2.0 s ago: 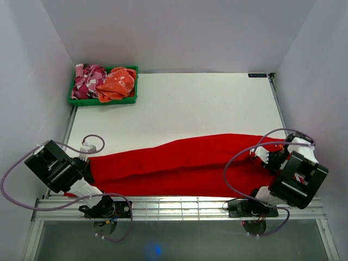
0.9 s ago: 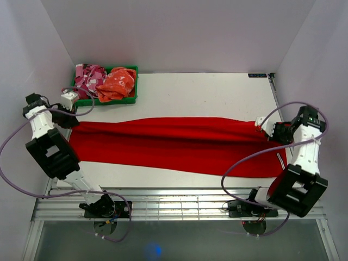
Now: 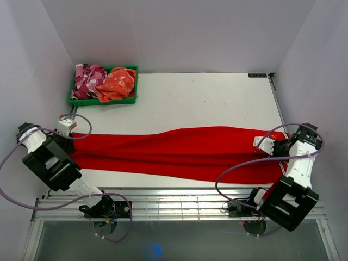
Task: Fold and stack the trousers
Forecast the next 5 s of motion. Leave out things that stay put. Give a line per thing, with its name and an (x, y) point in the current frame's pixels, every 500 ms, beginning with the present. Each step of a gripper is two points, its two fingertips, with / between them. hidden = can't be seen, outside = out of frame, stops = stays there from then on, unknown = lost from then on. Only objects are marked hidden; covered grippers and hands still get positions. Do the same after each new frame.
red trousers: (190, 154) (190, 154) (189, 154) (191, 156) (194, 157) (195, 158) (195, 157) (195, 157) (195, 157) (194, 159) (195, 135)
robot's left gripper: (71, 147)/(75, 150) (69, 142)/(77, 149) (87, 138)/(95, 146) (82, 138)/(90, 144) (84, 147)/(92, 150) (80, 154)/(86, 158) (111, 125)/(118, 133) (164, 144)/(167, 152) (149, 147)/(153, 152) (110, 142)/(118, 143) (113, 136)/(120, 135)
robot's right gripper: (277, 157)/(277, 154) (285, 162)/(290, 146) (276, 160)/(277, 144) (270, 167)/(270, 166) (269, 176)/(269, 176) (274, 176)/(274, 174) (278, 142)/(283, 128) (270, 156)/(281, 150) (264, 188)/(273, 184) (271, 197)/(279, 192) (270, 153)/(279, 147)

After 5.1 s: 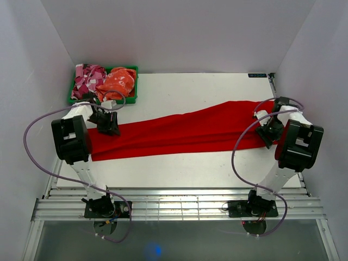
red trousers: (196, 132) (196, 132) (196, 132) (196, 132) (196, 132) (196, 132) (196, 134) (196, 138) (196, 138) (181, 135) (176, 136)
robot's left gripper: (113, 135)/(120, 134) (115, 133)/(122, 135) (112, 137)/(120, 139) (104, 136)/(112, 136) (104, 136)/(112, 136) (101, 135)/(109, 136) (99, 134)/(107, 135) (97, 140)/(105, 140) (85, 156)/(93, 155) (105, 140)/(112, 139) (103, 150)/(108, 149)
robot's right gripper: (268, 148)/(277, 142) (218, 135)/(220, 125) (199, 139)/(199, 133) (199, 140)/(199, 140) (199, 141)/(199, 135) (199, 139)/(198, 136) (201, 144)/(201, 144) (203, 151)/(203, 151) (203, 150)/(203, 150) (185, 151)/(186, 145) (215, 133)/(222, 124)

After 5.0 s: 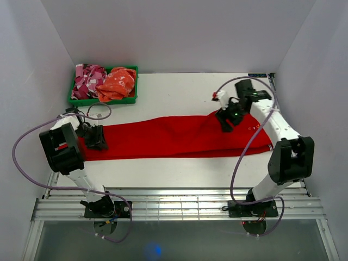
red trousers: (176, 136) (176, 136) (176, 136) (176, 136) (171, 138) (169, 141) (169, 146) stops
robot's left gripper: (102, 149)/(108, 148) (128, 127)/(136, 133) (180, 135)/(182, 146) (202, 143)/(202, 155) (197, 146)/(197, 146) (189, 160)/(189, 160) (192, 156)/(191, 164) (193, 146)/(196, 163) (173, 109)/(182, 116) (181, 127)/(183, 128) (176, 133)/(178, 135)
robot's right gripper: (221, 131)/(228, 122) (271, 127)/(286, 128) (263, 131)/(270, 136) (259, 136)/(259, 136) (260, 135)/(260, 135) (256, 158)/(256, 158) (262, 154)/(270, 156) (252, 130)/(262, 131) (253, 143)/(253, 143) (256, 150)/(256, 150) (244, 111)/(254, 100)

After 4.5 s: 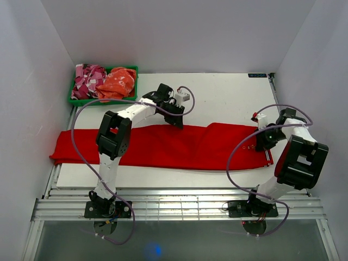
red trousers: (170, 147) (170, 147) (170, 148) (170, 150) (170, 155) (170, 156) (170, 156) (170, 156) (171, 158) stops
robot's left gripper: (181, 127)/(183, 128) (176, 133)/(178, 135) (167, 108)/(177, 116) (161, 110)/(170, 115) (169, 116)/(176, 122) (189, 132)/(194, 135) (192, 134)/(192, 134) (187, 138)/(187, 138) (183, 155)/(183, 155) (184, 141)/(186, 150) (197, 135)/(203, 140)
robot's right gripper: (256, 150)/(256, 150) (244, 111)/(254, 100) (207, 127)/(210, 119) (210, 134)/(210, 134) (211, 147)/(211, 147) (210, 144)/(210, 144) (219, 148)/(220, 132) (229, 141)/(234, 126) (230, 154)/(230, 152) (233, 152)/(233, 152) (233, 151)/(233, 151)

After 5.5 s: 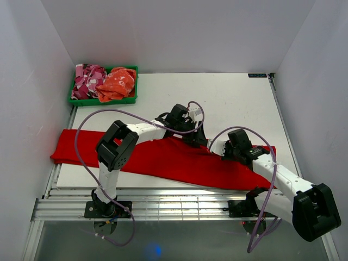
robot's left gripper: (200, 145)/(208, 146) (197, 149)/(206, 147) (203, 143)/(207, 141) (201, 131)/(201, 131) (199, 120)/(201, 118) (199, 131)/(203, 130) (196, 127)/(201, 127) (201, 138)/(207, 139) (201, 149)/(209, 149) (209, 144)/(214, 141) (213, 122)/(213, 122)
robot's right gripper: (232, 151)/(232, 151) (231, 151)/(231, 151) (231, 152)/(231, 152) (230, 161)/(233, 145) (232, 163)/(235, 147) (234, 161)/(236, 150) (242, 155)/(251, 139) (253, 166)/(258, 155) (255, 162)/(255, 161) stops

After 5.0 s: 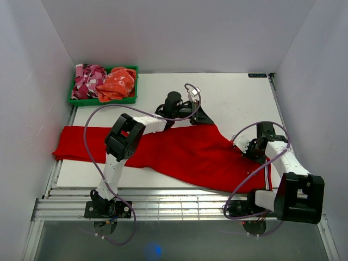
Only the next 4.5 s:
red trousers: (173, 154) (174, 153) (179, 145) (179, 145) (186, 144) (203, 142) stops
robot's left gripper: (213, 122)/(213, 122) (183, 90)/(191, 91) (127, 97)/(140, 99) (132, 132)/(141, 134) (108, 141)/(119, 138) (109, 146)/(119, 143) (84, 132)/(94, 129) (82, 143)/(89, 140) (79, 144)/(87, 141) (81, 147)/(88, 144)
robot's right gripper: (255, 161)/(255, 161) (256, 159)/(256, 159) (263, 132)/(271, 122) (232, 139)/(233, 137) (231, 138)/(233, 139) (244, 140)/(251, 138) (249, 143)/(257, 139) (250, 145)/(258, 143) (249, 148)/(259, 146) (250, 148)/(260, 146)

